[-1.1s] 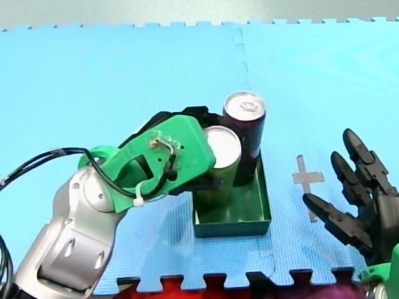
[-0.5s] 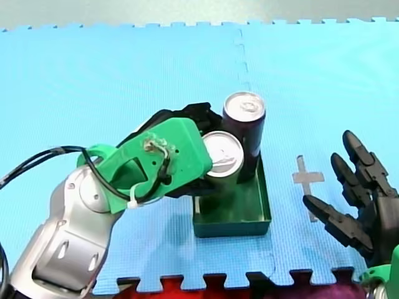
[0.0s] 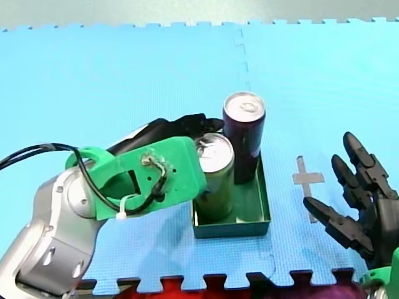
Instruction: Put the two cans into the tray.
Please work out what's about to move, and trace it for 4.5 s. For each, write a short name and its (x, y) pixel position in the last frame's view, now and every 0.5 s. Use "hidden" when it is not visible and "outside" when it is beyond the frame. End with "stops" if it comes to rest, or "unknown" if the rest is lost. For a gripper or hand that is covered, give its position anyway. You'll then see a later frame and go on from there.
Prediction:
robot's left hand: (200, 161) (198, 149) (198, 146) (182, 134) (166, 132) (128, 131) (125, 132) (147, 145) (144, 143) (138, 143)
robot's right hand: (318, 172) (320, 172) (320, 173) (320, 174) (322, 175) (330, 172) (343, 150) (341, 150) (340, 150) (340, 157)

